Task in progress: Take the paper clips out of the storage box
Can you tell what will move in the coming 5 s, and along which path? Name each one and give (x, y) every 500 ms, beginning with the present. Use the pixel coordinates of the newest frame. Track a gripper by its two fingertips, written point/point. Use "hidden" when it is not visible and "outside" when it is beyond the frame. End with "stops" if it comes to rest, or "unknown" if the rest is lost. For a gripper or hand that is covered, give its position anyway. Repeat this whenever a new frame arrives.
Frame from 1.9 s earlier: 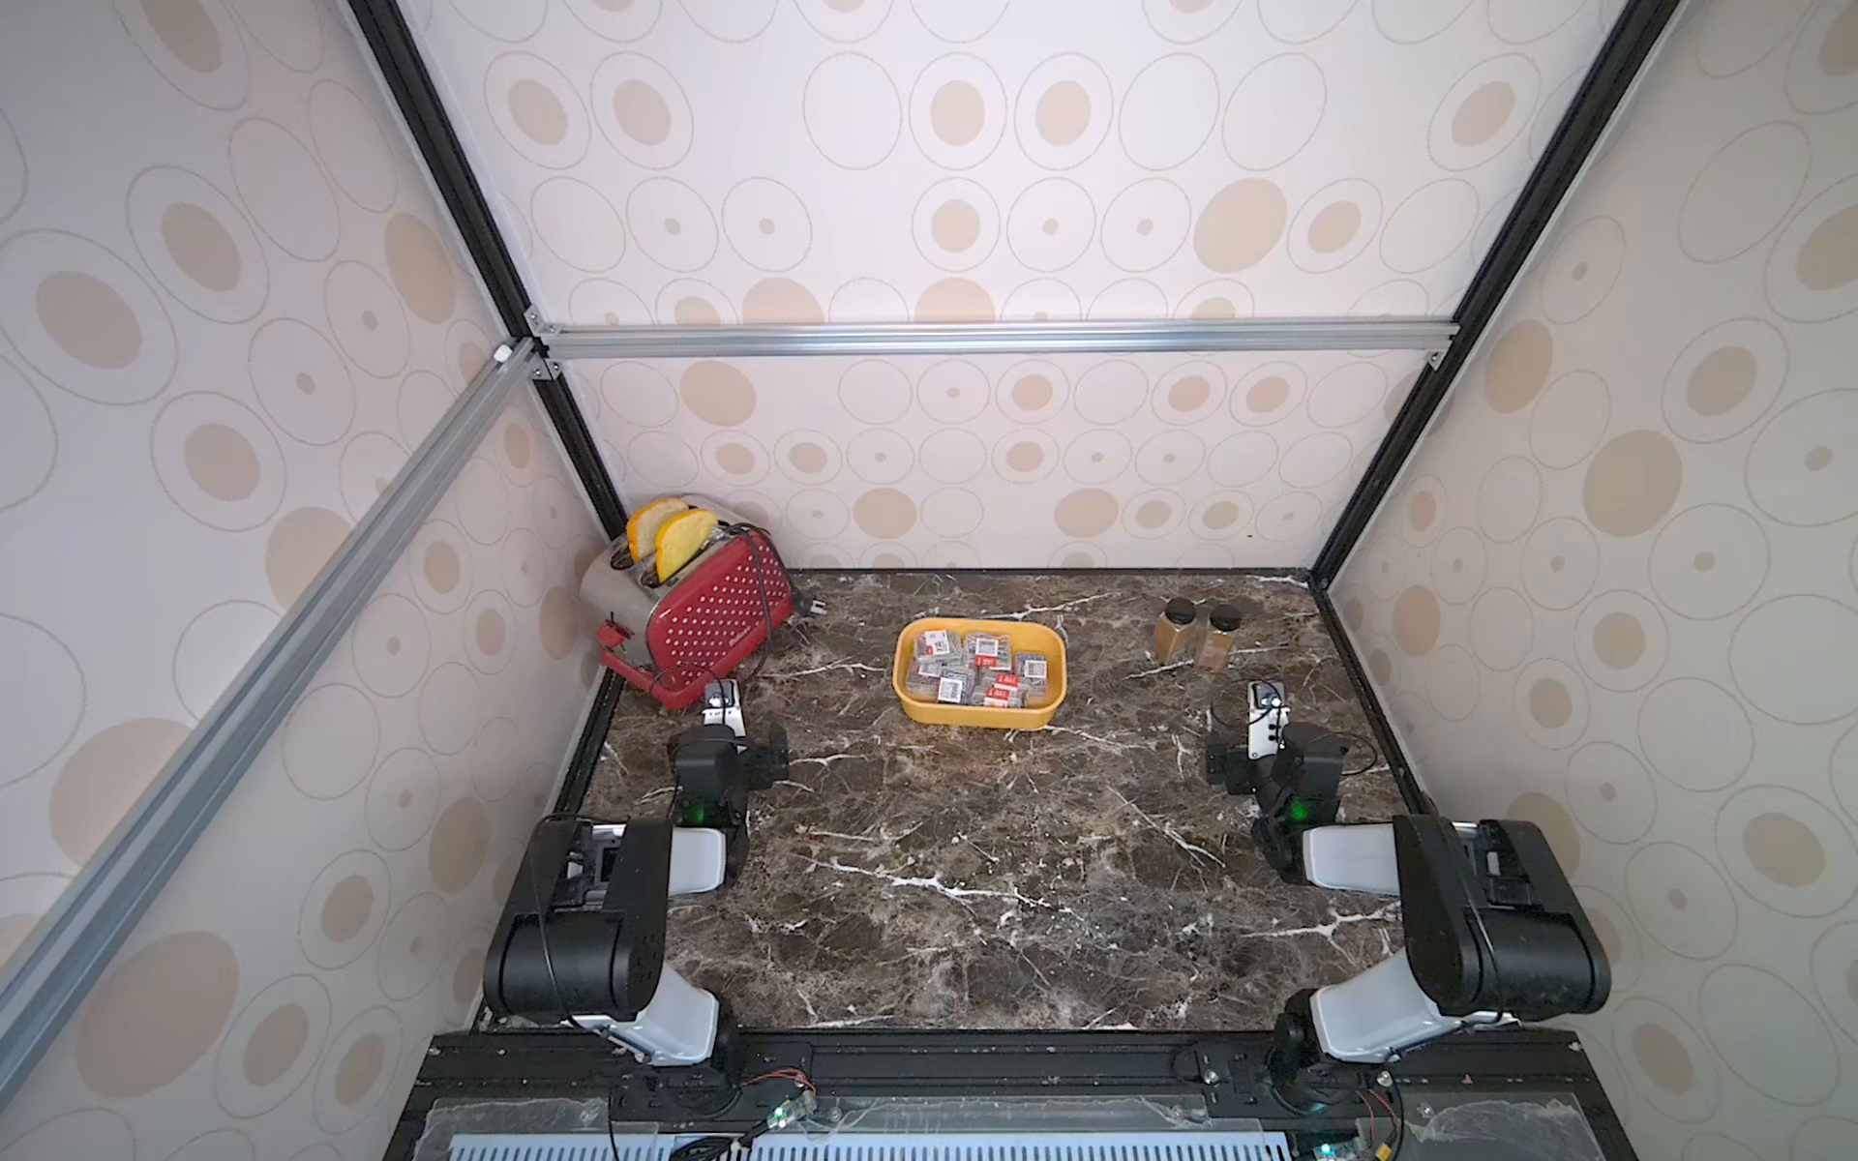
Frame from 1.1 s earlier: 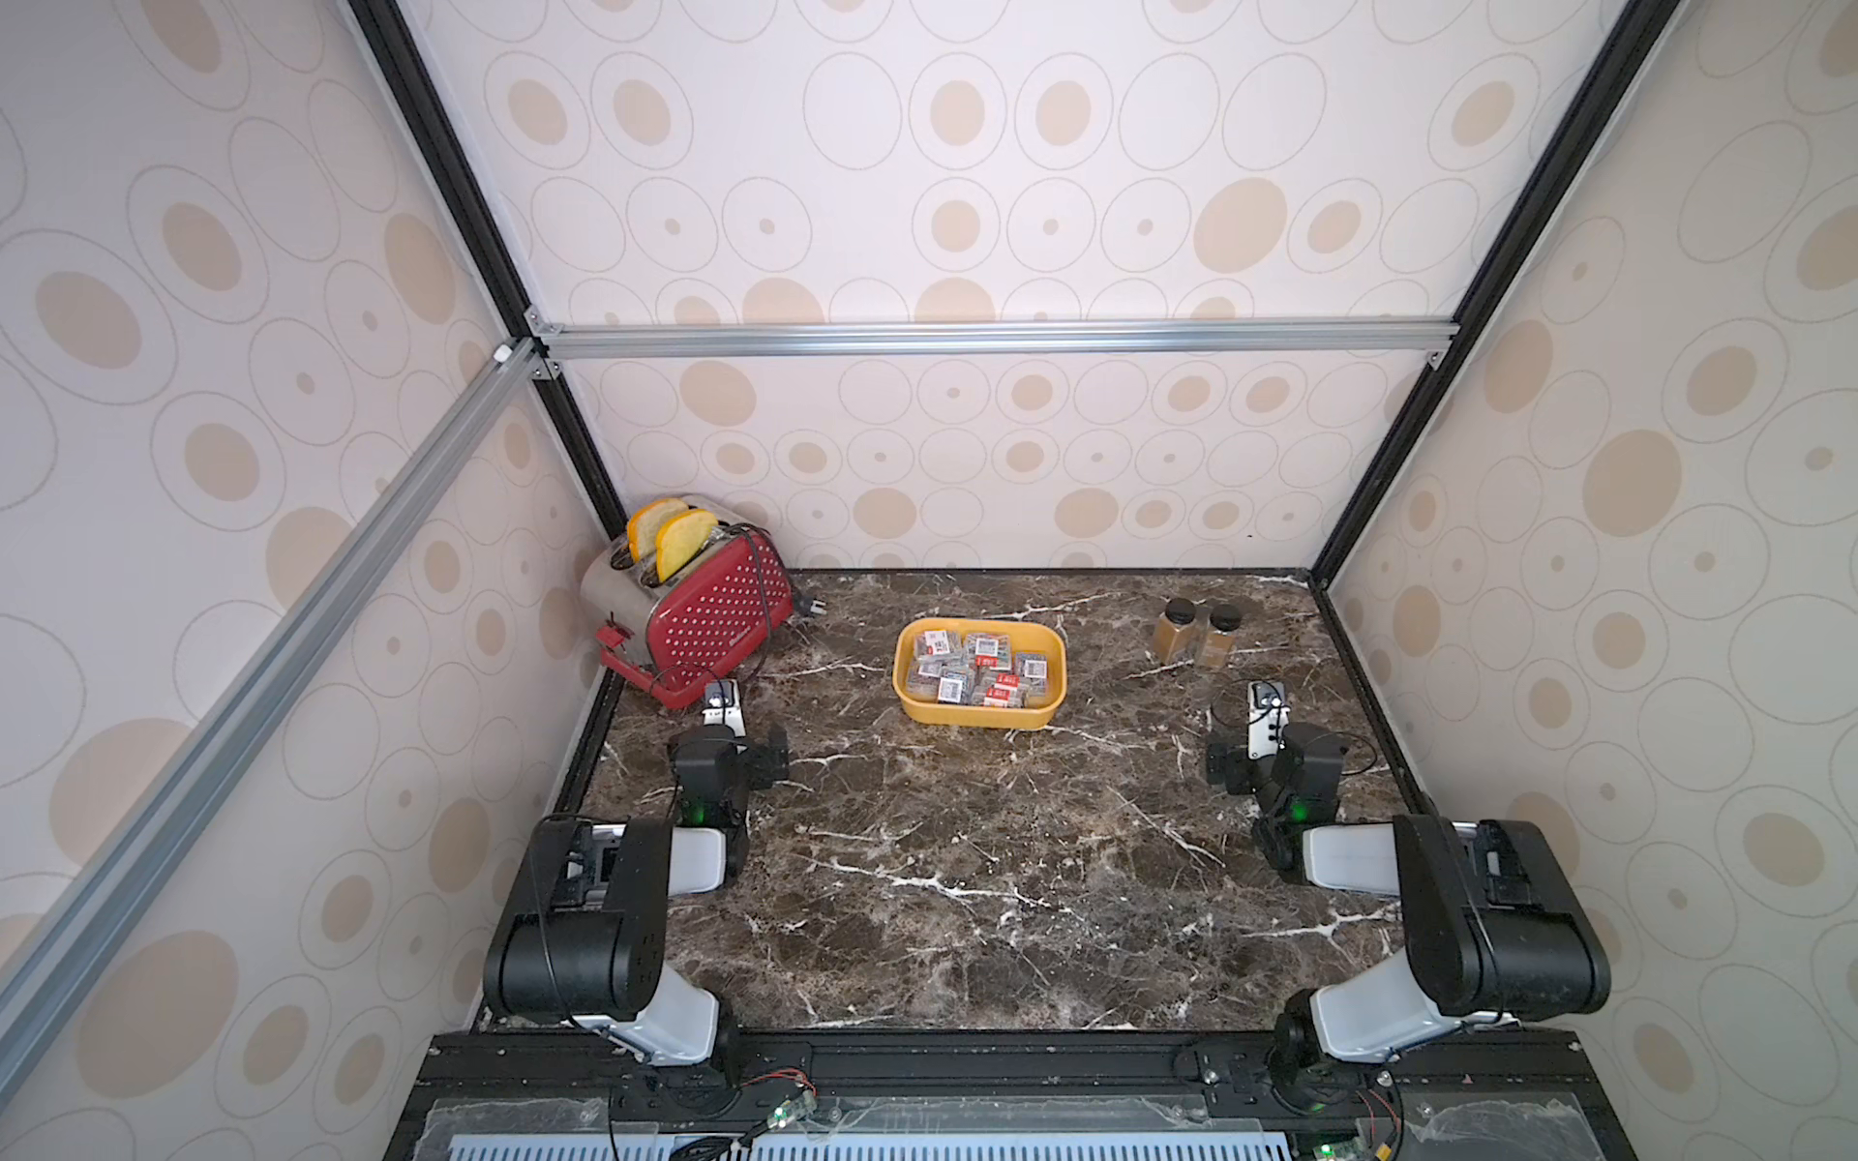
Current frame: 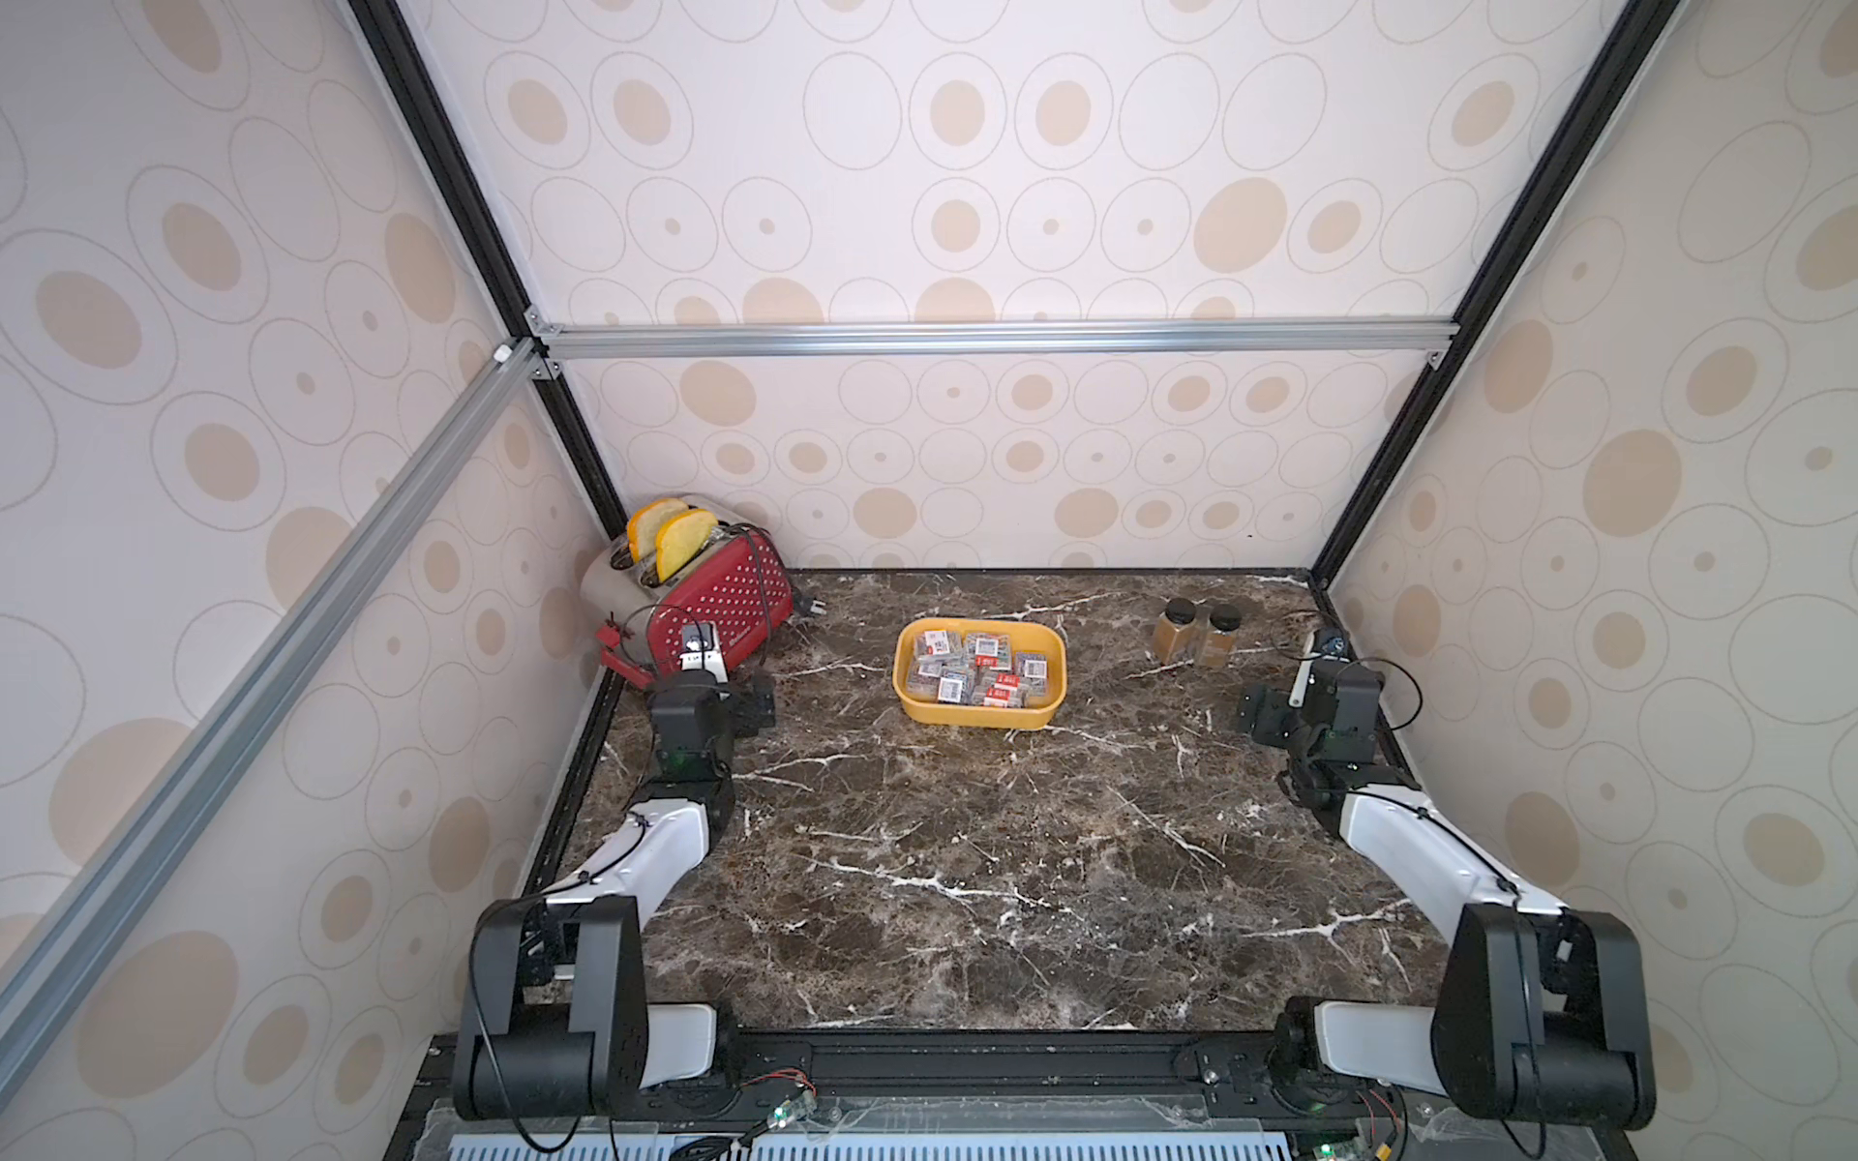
clear box of colored paper clips: (961, 668) (961, 668) (961, 668) (961, 668) hidden hidden hidden hidden (967, 630) (980, 626) (1002, 620)
robot's left gripper: (675, 678)/(752, 670) (714, 640)/(793, 636) (809, 620)/(879, 630) (863, 624)/(926, 637) (906, 649)/(960, 661) (918, 667)/(973, 679) (930, 674)/(974, 683) (939, 676)/(970, 683) (958, 606)/(991, 612) (978, 627)/(999, 619) (1001, 598)/(1011, 586)
robot's right gripper: (1251, 689)/(1331, 706) (1179, 689)/(1252, 698) (1133, 699)/(1202, 691) (1107, 686)/(1170, 676) (1112, 689)/(1178, 679) (1113, 699)/(1180, 687) (1114, 701)/(1181, 688) (1115, 701)/(1181, 687) (1109, 684)/(1172, 669) (1075, 684)/(1112, 669) (1053, 645)/(1063, 649)

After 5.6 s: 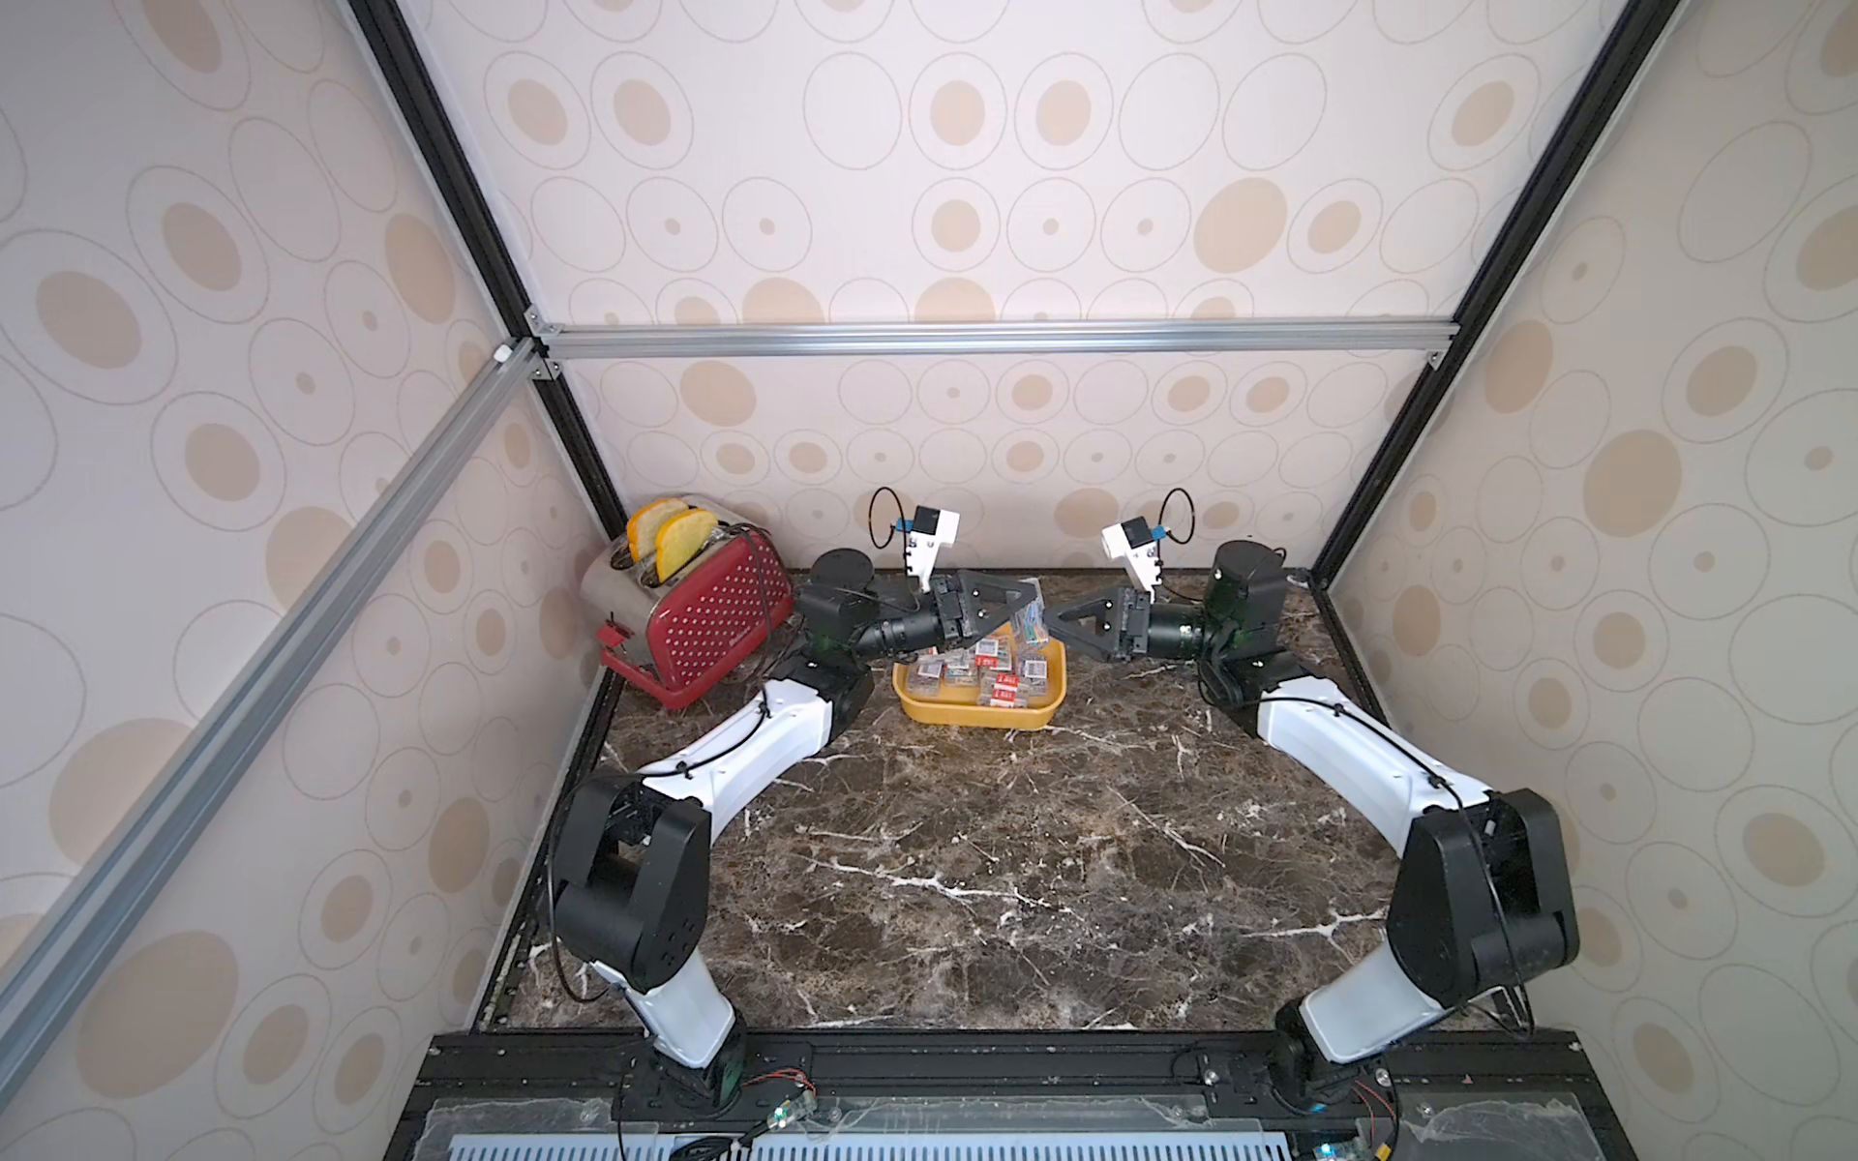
clear box of colored paper clips: (1028, 612) (1036, 627) (1041, 657) (1047, 687) (1058, 709) (1056, 722) (1051, 729) (1051, 731) (1031, 743) stops
robot's left gripper: (1025, 602)/(1034, 592) (1035, 603)/(1043, 592) (1026, 609)/(1042, 592) (984, 646)/(1020, 626) (1002, 704)/(1038, 690) (1019, 709)/(1052, 697) (1038, 721)/(1058, 713) (1044, 720)/(1055, 716) (1015, 720)/(1026, 717) stops
robot's right gripper: (1044, 616)/(1042, 628) (1021, 633)/(1018, 641) (1020, 642)/(1024, 647) (1044, 743)/(1070, 723) (1050, 752)/(1077, 727) (1048, 757)/(1075, 732) (1047, 761)/(1073, 736) (1047, 763)/(1076, 736) (1092, 715)/(1149, 681) (1051, 744)/(1097, 710) (1025, 763)/(1072, 725)

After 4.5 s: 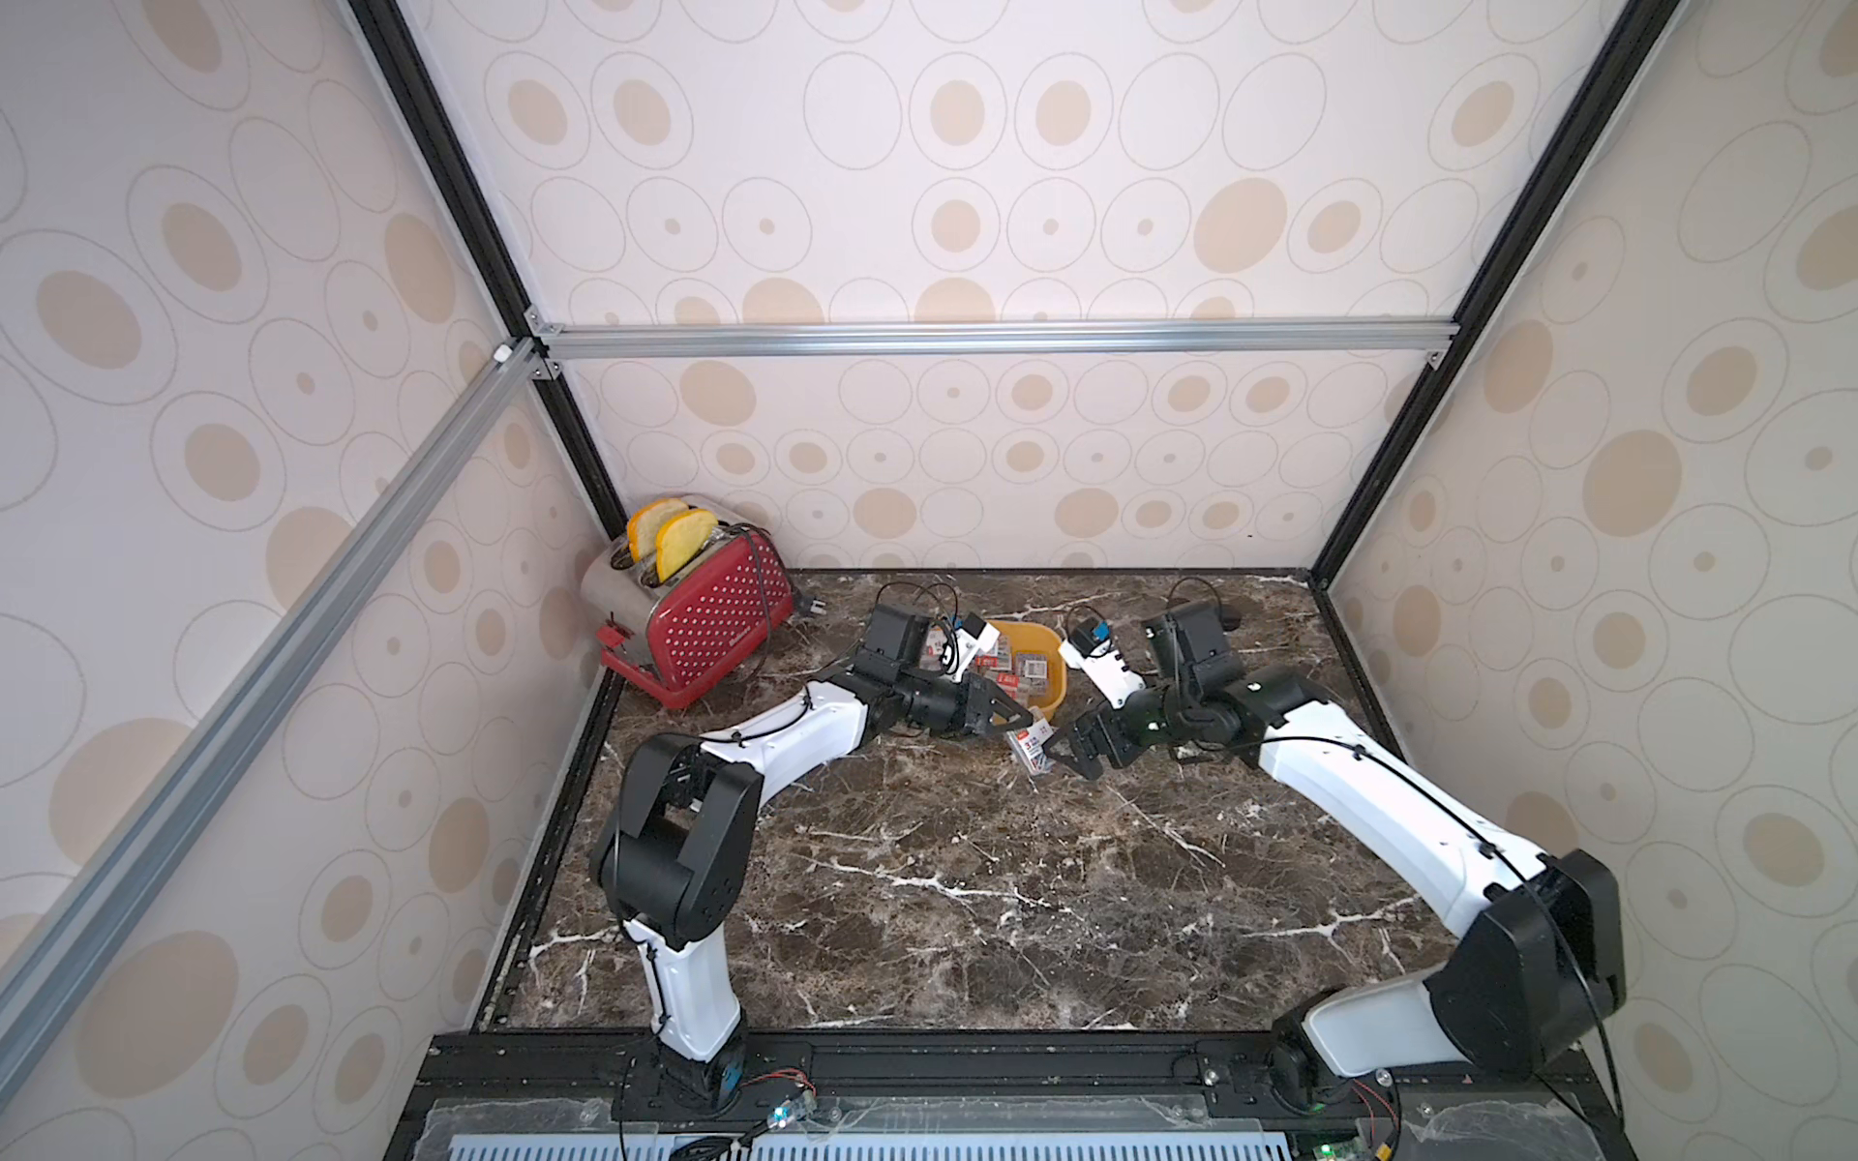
clear box of colored paper clips: (1031, 746) (1031, 746) (1033, 748) (1047, 765) hidden (1031, 810) stops
robot's left gripper: (1019, 723)/(1029, 720) (1028, 723)/(1038, 721) (1027, 725)/(1043, 721) (938, 707)/(991, 703) (880, 724)/(943, 723) (874, 728)/(937, 729) (869, 739)/(934, 741) (868, 739)/(934, 742) (867, 739)/(934, 742) (864, 732)/(932, 735) (893, 667)/(950, 672)
robot's right gripper: (1047, 749)/(1093, 714) (1024, 764)/(1071, 727) (1029, 759)/(1056, 738) (1044, 780)/(1076, 767) (1025, 824)/(1059, 816) (1010, 816)/(1046, 813) (1008, 817)/(1045, 815) (998, 819)/(1047, 815) (1007, 818)/(1047, 813) (1003, 806)/(1057, 796) (1046, 724)/(1118, 705)

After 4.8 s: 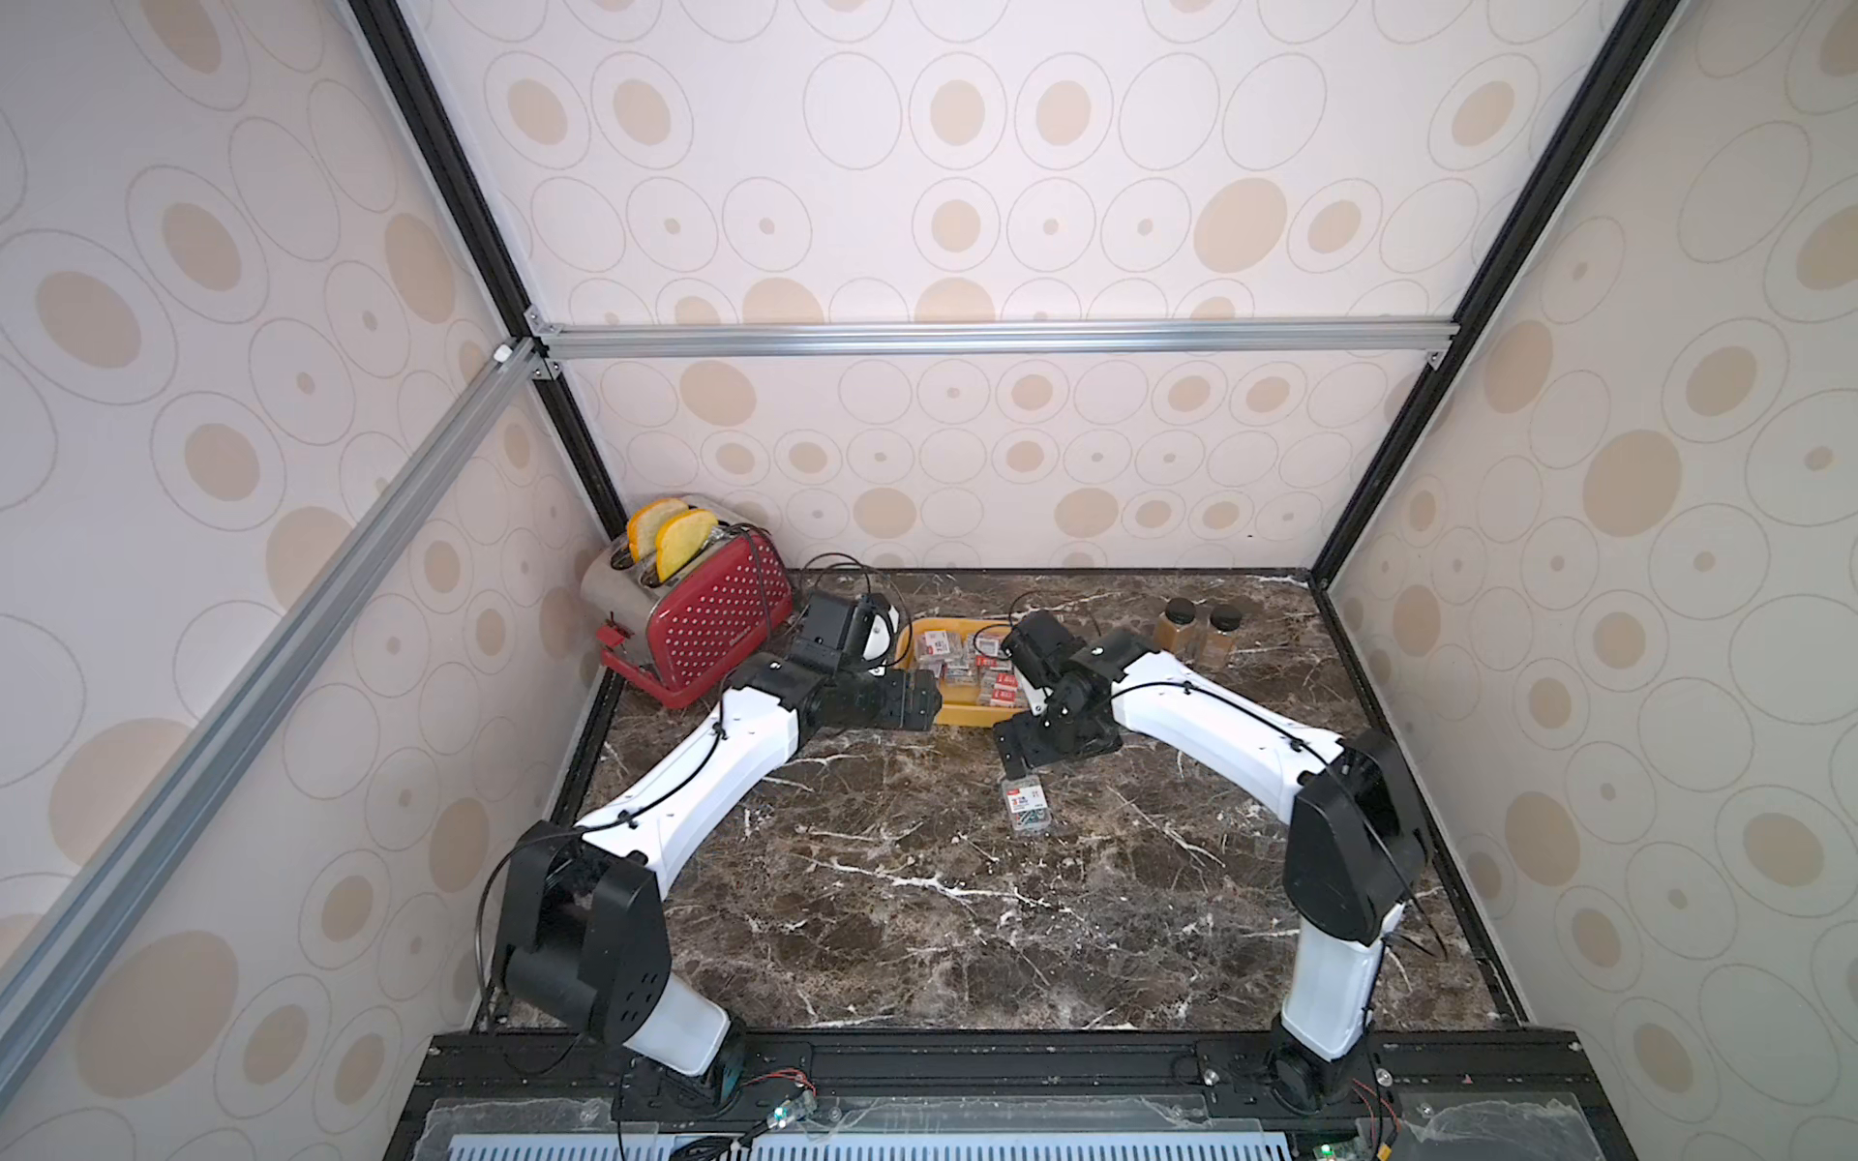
robot's left gripper: (870, 699)/(938, 702) (918, 648)/(970, 653) (964, 672)/(1020, 683) (969, 675)/(1026, 689) (987, 675)/(1040, 689) (996, 679)/(1038, 690) (988, 675)/(1028, 690) (989, 662)/(997, 664) (971, 662)/(1015, 667) (976, 676)/(1030, 690) (969, 673)/(1024, 690)
robot's right gripper: (1010, 766)/(1080, 747) (1069, 707)/(1140, 689) (1078, 704)/(1147, 687) (1079, 710)/(1148, 694) (1082, 718)/(1151, 702) (1082, 718)/(1151, 702) (1081, 717)/(1150, 702) (1075, 711)/(1143, 697) stops

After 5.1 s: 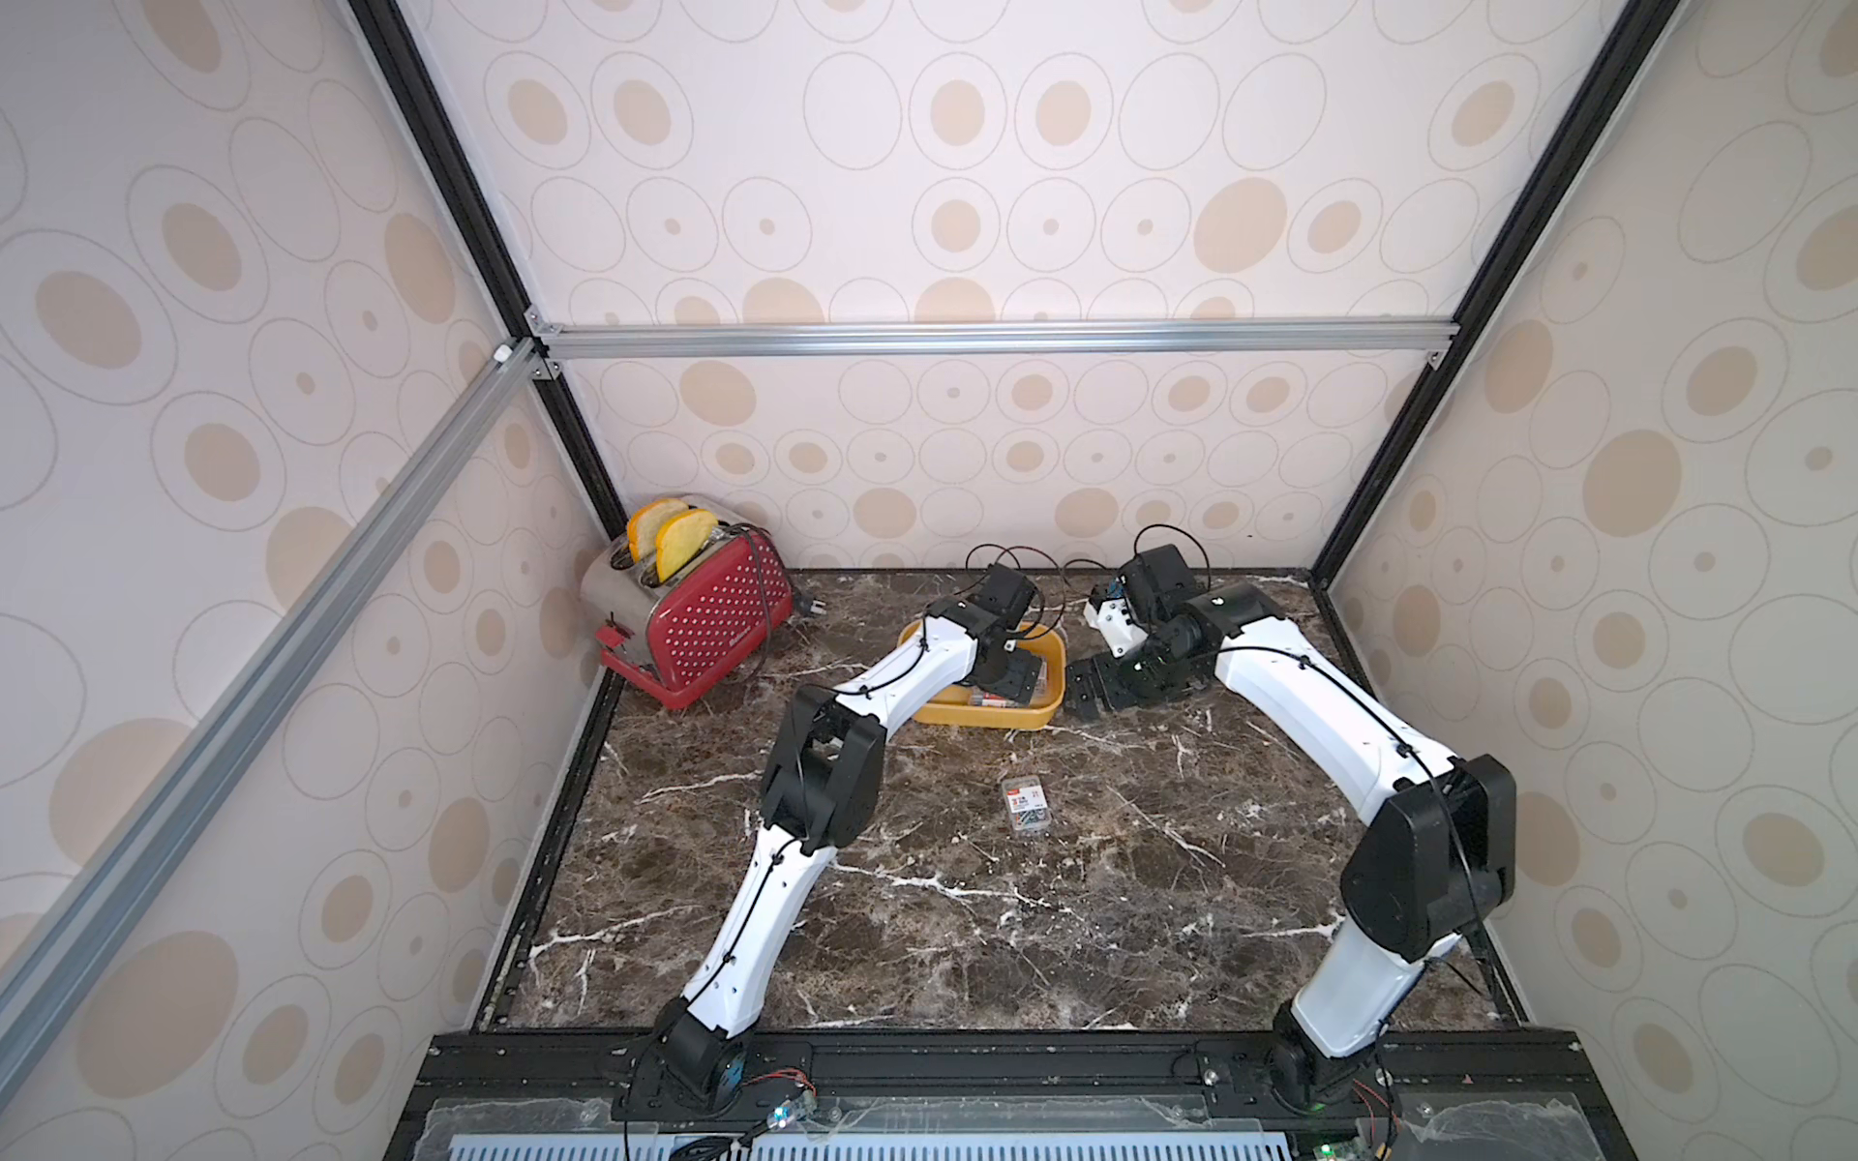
robot's left gripper: (972, 672)/(1024, 687) (978, 675)/(1021, 687) (965, 638)/(1011, 644) (966, 651)/(1012, 648) (978, 677)/(1022, 670) (985, 692)/(1027, 681) (993, 687)/(1033, 674) (988, 685)/(1031, 670) (910, 632)/(946, 610) (901, 634)/(931, 612) (917, 616)/(937, 594)
robot's right gripper: (1066, 707)/(1133, 694) (1066, 709)/(1132, 695) (1063, 704)/(1129, 691) (1054, 704)/(1116, 691) (1041, 710)/(1081, 691) (1010, 699)/(1041, 674) (1010, 699)/(1028, 685) (1011, 695)/(1021, 687) (1021, 668)/(1031, 666) (1017, 642)/(1025, 644) (1012, 625)/(1017, 628)

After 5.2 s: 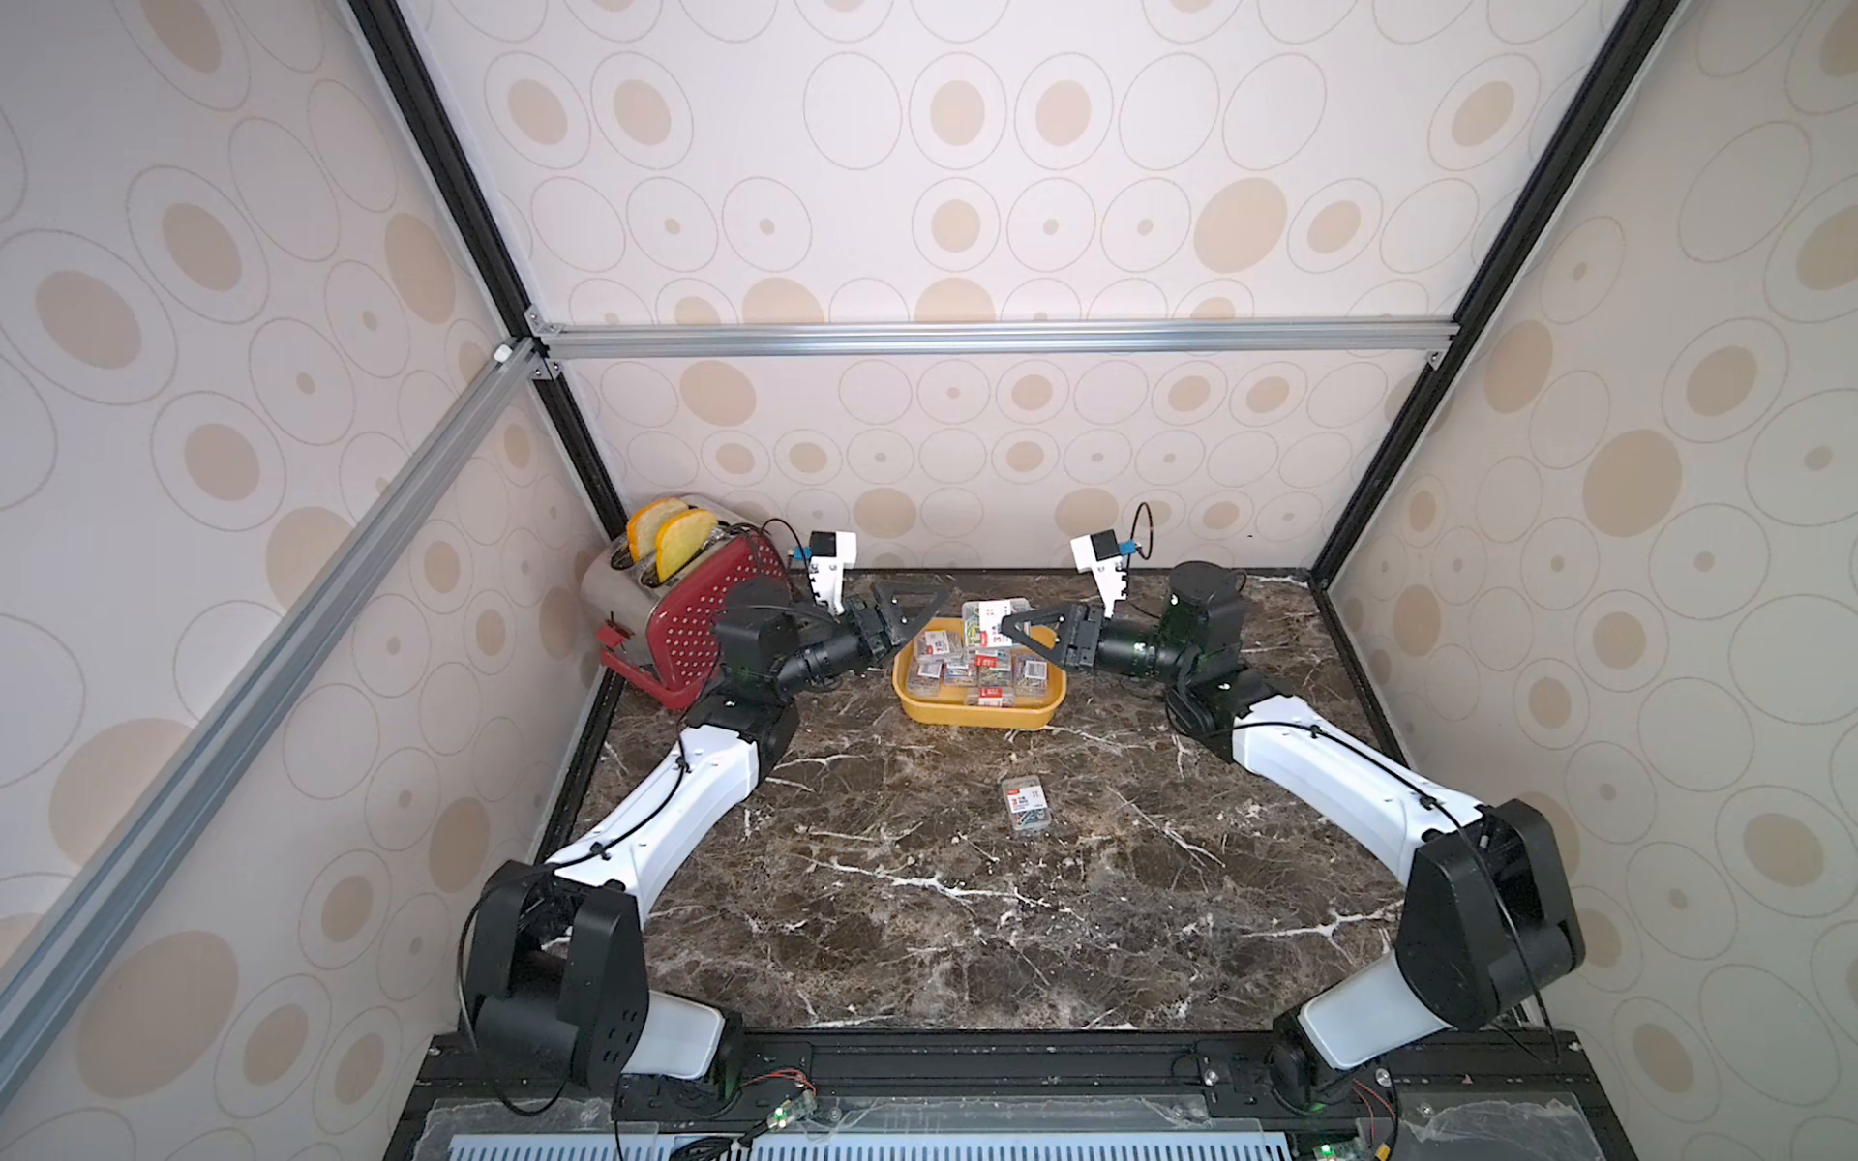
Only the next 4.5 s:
white-labeled paper clip box: (996, 624) (986, 612) (985, 613) (987, 617) (975, 690) (971, 721) (978, 724) (981, 723) (981, 723) (1018, 733)
robot's left gripper: (930, 614)/(948, 594) (953, 612)/(965, 596) (964, 607)/(970, 600) (966, 609)/(972, 603) (956, 676)/(967, 673) (956, 709)/(967, 707) (969, 710)/(981, 708) (971, 712)/(983, 709) (973, 707)/(984, 705) (939, 688)/(983, 683)
robot's right gripper: (1003, 624)/(1007, 628) (995, 608)/(997, 612) (987, 608)/(989, 613) (986, 629)/(1001, 636) (1018, 706)/(1053, 676) (987, 758)/(1019, 698) (974, 756)/(1003, 698) (970, 745)/(994, 702) (971, 744)/(991, 710) (1002, 753)/(1027, 726)

